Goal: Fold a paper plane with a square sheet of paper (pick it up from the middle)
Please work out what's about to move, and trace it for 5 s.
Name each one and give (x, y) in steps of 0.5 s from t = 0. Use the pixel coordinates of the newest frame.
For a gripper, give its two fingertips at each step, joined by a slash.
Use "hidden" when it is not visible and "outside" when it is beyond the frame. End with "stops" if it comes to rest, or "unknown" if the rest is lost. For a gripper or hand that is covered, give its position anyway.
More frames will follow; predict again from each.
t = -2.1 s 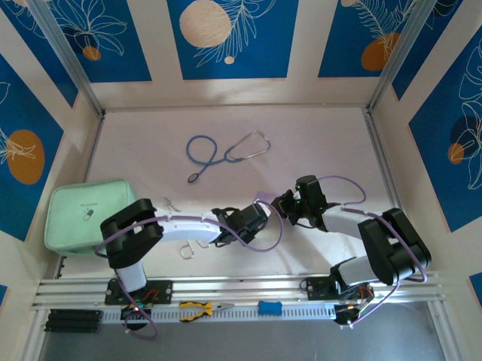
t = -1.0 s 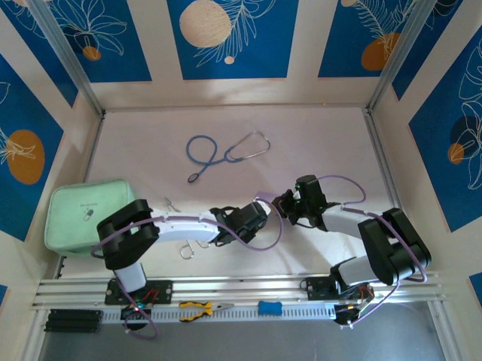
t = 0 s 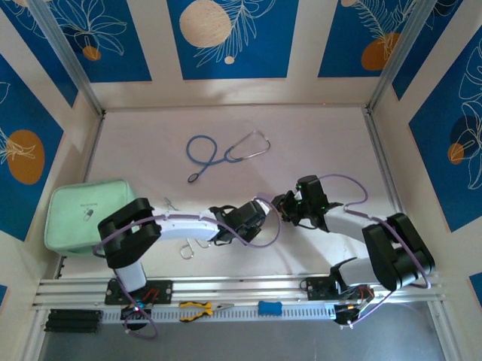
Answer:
robot's right gripper: (272, 205)/(275, 209) (282, 200)/(288, 207) (273, 205)/(277, 209) (263, 209)/(265, 210) (255, 208)/(257, 209) (256, 208)/(258, 209) (257, 209)/(259, 210) (257, 209)/(259, 210) (270, 195)/(272, 197) (271, 206)/(273, 207) (261, 206)/(263, 207)

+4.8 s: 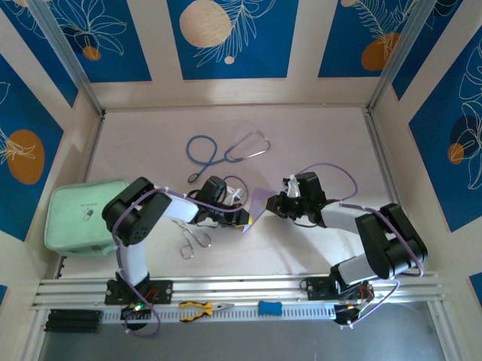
robot's left gripper: (251, 222)/(251, 222) (250, 221)/(250, 221) (250, 222)/(250, 221) (248, 224)/(249, 223) (247, 226)/(248, 226) (245, 223)/(247, 222) (245, 226)/(246, 226) (245, 230)/(246, 230) (246, 232)/(246, 231) stops
robot's right gripper: (265, 206)/(267, 207) (254, 205)/(255, 205) (253, 209)/(254, 210) stops

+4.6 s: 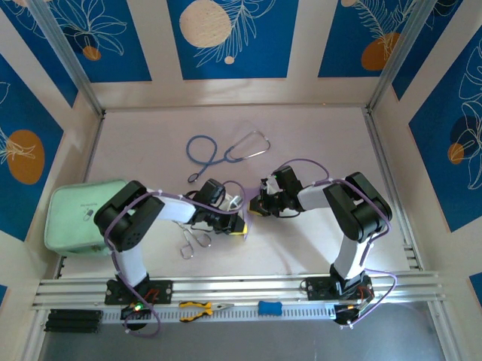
robot's left gripper: (246, 233)/(246, 233) (245, 235)/(246, 235) (245, 239)/(246, 239) (244, 239)/(245, 239) (240, 239)/(243, 239) (234, 227)/(238, 227) (236, 220)/(237, 220) (245, 218)/(246, 218) (249, 222)/(249, 222) (248, 230)/(248, 230) (244, 223)/(245, 223)

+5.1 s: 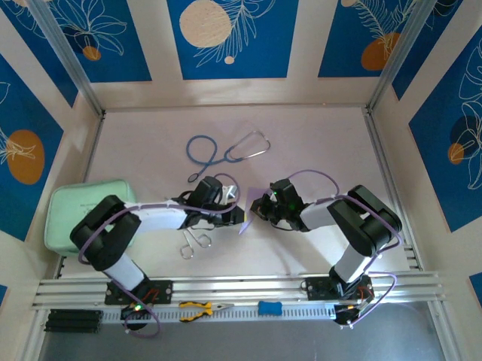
robot's left gripper: (245, 219)/(246, 219) (249, 216)/(250, 216) (249, 222)/(250, 222) (247, 224)/(248, 224) (247, 225)/(247, 225) (247, 225)/(247, 225) (247, 225)/(247, 225) (247, 225)/(247, 225) (253, 215)/(253, 215) (255, 222)/(255, 222) (248, 227)/(249, 228)
robot's right gripper: (252, 208)/(252, 209) (252, 208)/(252, 209) (253, 209)/(254, 210) (262, 205)/(263, 206) (254, 212)/(254, 212) (265, 203)/(266, 203) (277, 194)/(278, 195) (265, 202)/(265, 202) stops

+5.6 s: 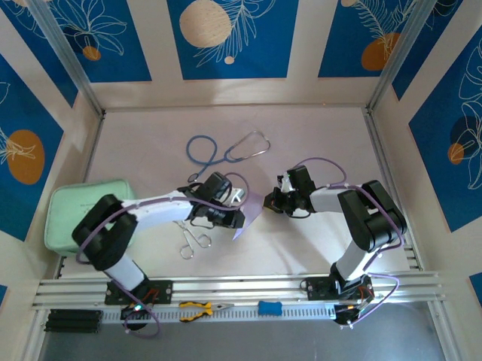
purple folded paper: (251, 211) (250, 211) (250, 211) (250, 211) (251, 211) (251, 212) (252, 213) (247, 208) (239, 201) (235, 203) (232, 205)
robot's left gripper: (240, 225)/(243, 225) (235, 215)/(240, 215) (235, 217)/(239, 217) (237, 219)/(242, 218) (238, 223)/(244, 222) (242, 225)/(247, 224) (245, 227)/(249, 226) (247, 228)/(247, 228) (231, 210)/(231, 210) (226, 218)/(226, 218) (227, 218)/(228, 218)
robot's right gripper: (264, 205)/(264, 205) (263, 205)/(264, 205) (263, 203)/(264, 204) (262, 205)/(264, 206) (258, 217)/(260, 218) (254, 222)/(257, 223) (254, 222)/(256, 224) (254, 223)/(256, 224) (259, 218)/(263, 220) (253, 219)/(258, 221) (253, 220)/(258, 222)

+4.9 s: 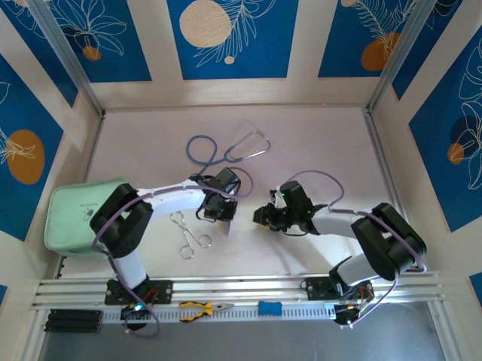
robot's right gripper: (253, 219)/(258, 222) (253, 220)/(258, 222) (253, 221)/(258, 223) (252, 219)/(257, 222) (237, 211)/(242, 214) (236, 214)/(241, 217) (238, 218)/(241, 219) stops

